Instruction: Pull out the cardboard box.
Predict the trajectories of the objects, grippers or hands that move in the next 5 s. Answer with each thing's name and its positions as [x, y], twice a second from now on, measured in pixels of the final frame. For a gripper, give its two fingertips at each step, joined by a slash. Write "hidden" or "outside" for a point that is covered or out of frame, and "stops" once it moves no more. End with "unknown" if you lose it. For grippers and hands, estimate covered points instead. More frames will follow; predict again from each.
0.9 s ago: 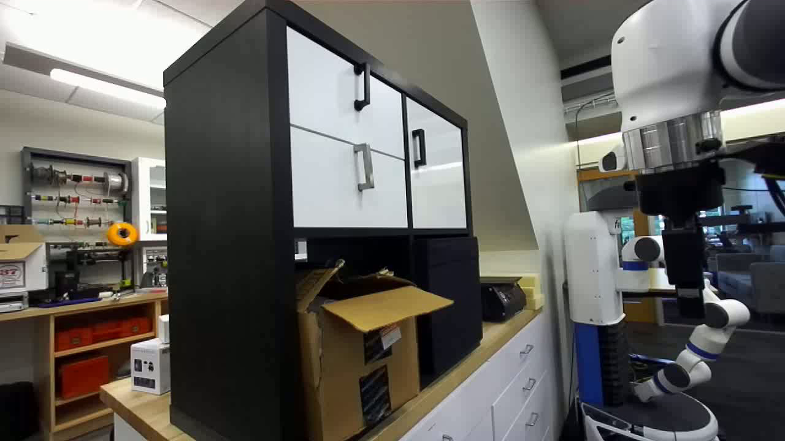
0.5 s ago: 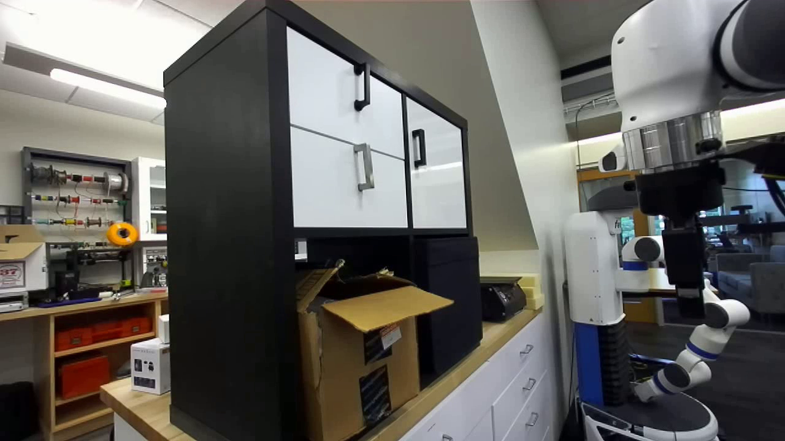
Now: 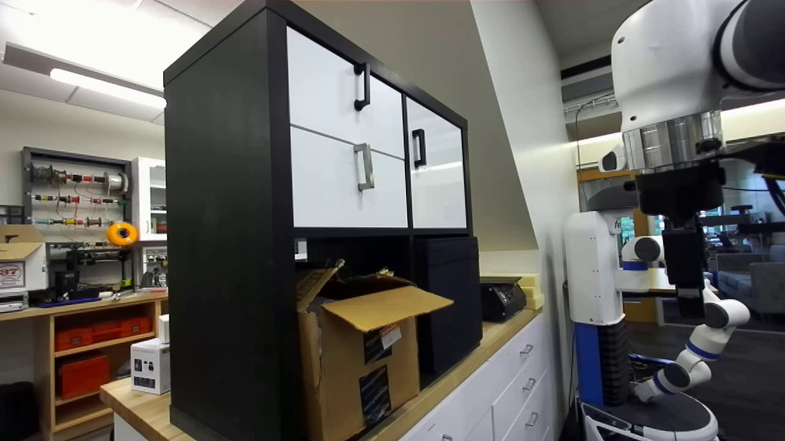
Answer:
gripper: [691, 288]/[691, 314] [667, 296]/[664, 322] [599, 305]/[593, 328] [533, 308]/[533, 332] [497, 303]/[499, 328] [497, 302]/[499, 327] [473, 297]/[474, 322] [431, 298]/[436, 326] [398, 286]/[404, 315] [368, 286]/[379, 318] [347, 288]/[359, 321]

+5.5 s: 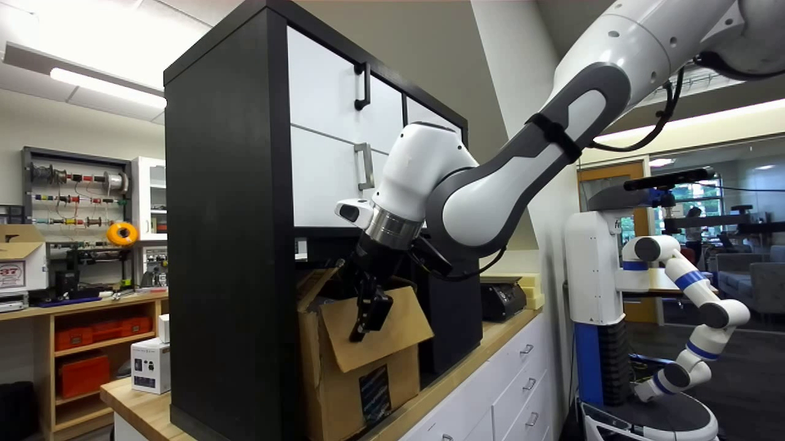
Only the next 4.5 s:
brown cardboard box: [352, 353] [353, 353] [353, 353] [361, 353] [373, 353] [386, 354] [399, 354] stops
gripper: [342, 309]/[355, 340] [344, 321]/[350, 335] [350, 326]/[354, 333] [374, 325]/[378, 332] [404, 326]/[408, 334] [437, 328]/[442, 335] [457, 327]/[465, 337] [440, 294]/[460, 319] [449, 272]/[474, 298] [480, 262]/[500, 278]

